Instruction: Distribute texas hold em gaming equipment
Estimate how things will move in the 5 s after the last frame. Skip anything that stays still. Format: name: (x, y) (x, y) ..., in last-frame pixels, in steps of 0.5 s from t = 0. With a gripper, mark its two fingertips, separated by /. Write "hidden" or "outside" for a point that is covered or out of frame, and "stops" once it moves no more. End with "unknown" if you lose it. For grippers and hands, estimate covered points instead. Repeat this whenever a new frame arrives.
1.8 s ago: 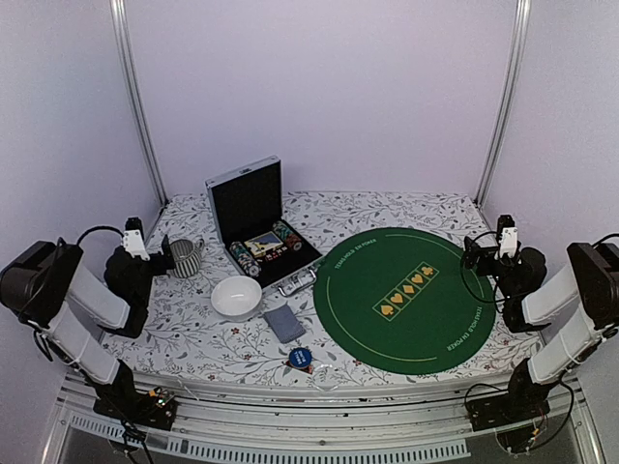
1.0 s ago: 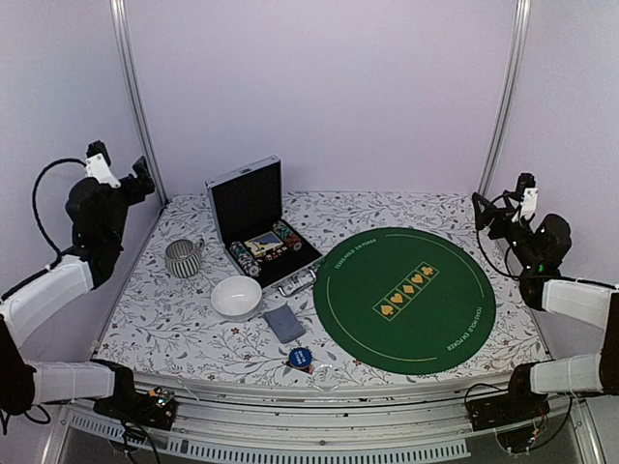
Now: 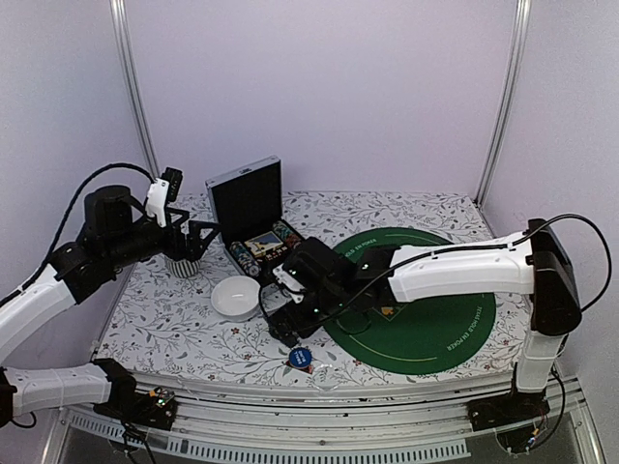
clear round dealer button: (326, 377) (326, 377) (326, 377) (326, 377) (326, 377) (326, 377) (324, 371) (354, 315) (375, 264) (374, 254) (368, 256)
robot's left gripper: (189, 215)/(220, 228) (188, 229)/(218, 244) (186, 228)/(216, 244) (187, 228)/(217, 244) (187, 229)/(217, 245) (187, 229)/(217, 245) (188, 230)/(218, 247) (188, 229)/(218, 246) (188, 230)/(218, 247) (190, 233)/(220, 251) (191, 234)/(221, 252)
robot's right gripper: (272, 333)/(305, 308) (283, 370)/(312, 348) (288, 369)/(313, 352) (293, 372)/(319, 353) (309, 384)/(338, 363) (317, 386)/(340, 369) (317, 380)/(339, 365) (334, 317)/(359, 306) (368, 256)/(391, 251) (356, 251)/(376, 247) (352, 258)/(371, 253)

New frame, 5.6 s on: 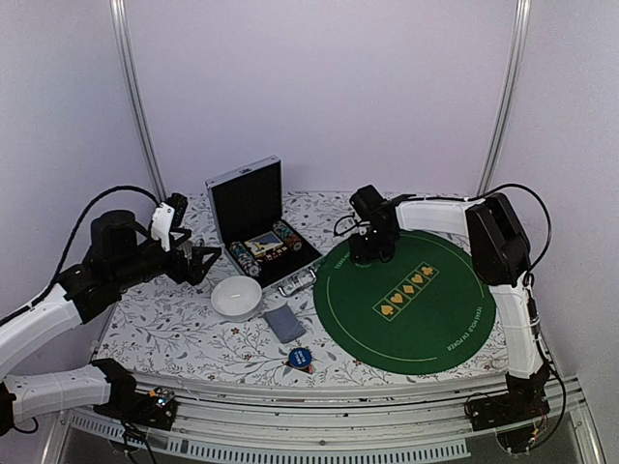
robot's right gripper: (353, 259)/(373, 256) (353, 259)/(372, 256) (340, 258)/(373, 250) (279, 304)/(313, 277) (293, 360)/(319, 339) (292, 367)/(315, 351) (296, 363)/(312, 352) (294, 361)/(311, 350) (293, 367)/(316, 351) stops

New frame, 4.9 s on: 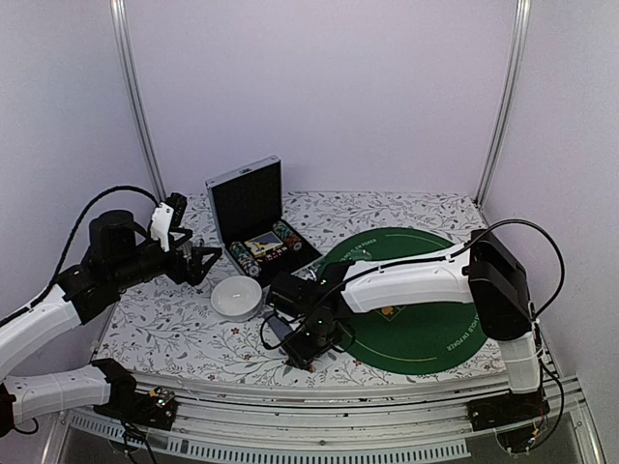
blue small blind button: hidden hidden (301, 358) (301, 358) (301, 358) (301, 358) (300, 358) (299, 358) (301, 360) (305, 364) (308, 377)

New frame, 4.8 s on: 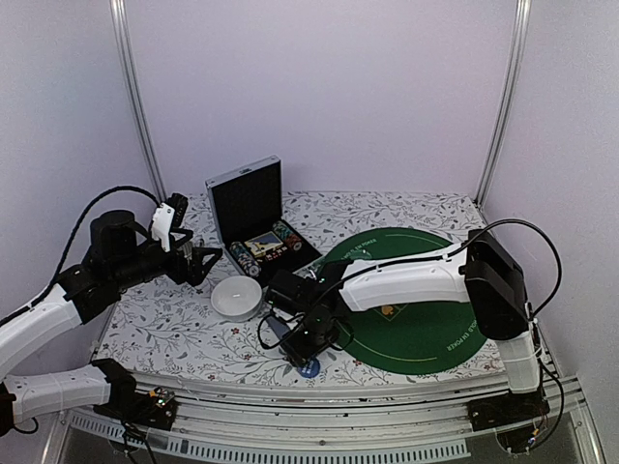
blue small blind button: (309, 367) (306, 386) (305, 392) (305, 392) (305, 392) (302, 390) (298, 387) (295, 386) (293, 386) (293, 384) (316, 347)
robot's left gripper: (193, 234)/(222, 252) (194, 235)/(222, 253) (219, 266)/(234, 279) (263, 380)/(275, 390) (281, 392)/(287, 399) (288, 399)/(292, 402) (289, 397)/(292, 400) (290, 397)/(293, 399) (290, 396)/(292, 398) (290, 398)/(292, 400) (276, 369)/(286, 380)
robot's right gripper: (293, 362)/(313, 349) (295, 357)/(318, 342) (318, 379)/(336, 370) (317, 398)/(330, 392) (311, 400)/(323, 394) (305, 399)/(316, 394) (304, 398)/(312, 391) (298, 382)/(305, 376) (296, 378)/(302, 372) (293, 383)/(294, 382) (299, 359)/(300, 358)

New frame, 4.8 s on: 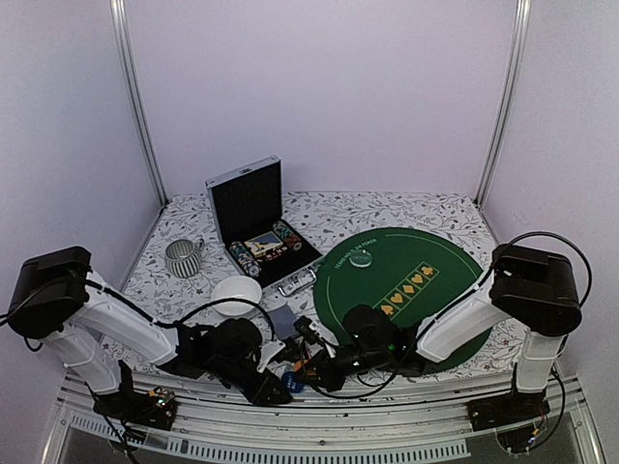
blue small blind button: (293, 382) (344, 306) (455, 253) (456, 256) (450, 258) (449, 259) hidden (449, 259) stops
orange big blind button: (305, 370) (305, 370) (305, 370) (305, 370) (305, 370) (305, 370) (305, 370) (305, 370) (304, 371) (307, 365) (349, 345)
robot's left gripper: (286, 395)/(290, 398) (265, 351)/(280, 366) (263, 309)/(292, 333) (248, 301)/(278, 320) (247, 302)/(276, 322) (245, 303)/(274, 322) (244, 305)/(267, 319) (269, 357)/(281, 368) (284, 367)/(291, 374) (287, 366)/(294, 374) (288, 312)/(300, 330)
robot's right gripper: (294, 379)/(294, 378) (349, 302)/(350, 301) (461, 249)/(462, 250) (461, 252)/(462, 253) (455, 254)/(456, 255) (453, 238)/(473, 256) (332, 296)/(352, 284) (315, 366)/(326, 363) (307, 368)/(312, 367) (309, 370)/(309, 369) (364, 326)/(364, 326)

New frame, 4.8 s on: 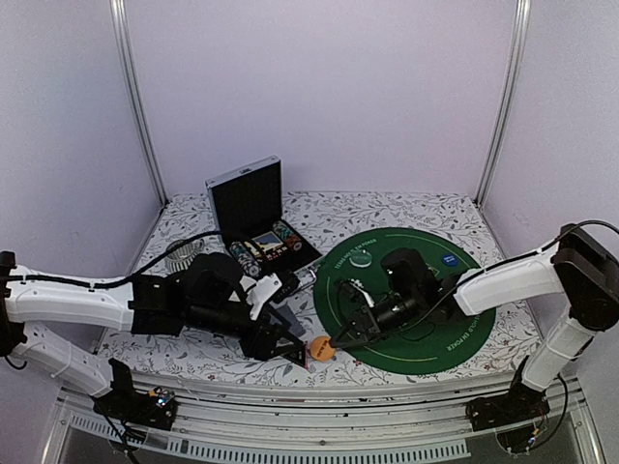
orange big blind button: (322, 348) (405, 339) (447, 334) stops
robot's left gripper: (289, 326)/(301, 344) (268, 296)/(282, 314) (258, 279)/(273, 298) (253, 264)/(273, 285) (229, 244)/(252, 257) (200, 232)/(224, 240) (190, 244)/(219, 250) (181, 234)/(211, 240) (196, 232)/(222, 236) (243, 238)/(258, 246) (240, 250)/(255, 261)
robot's right gripper: (333, 343)/(333, 343) (441, 322)/(442, 322) (456, 324)/(470, 340) (451, 266)/(471, 281) (423, 252)/(447, 257) (284, 301)/(319, 286) (287, 309)/(323, 294) (280, 293)/(316, 278) (297, 273)/(332, 258) (330, 260)/(364, 250) (334, 269)/(366, 257)

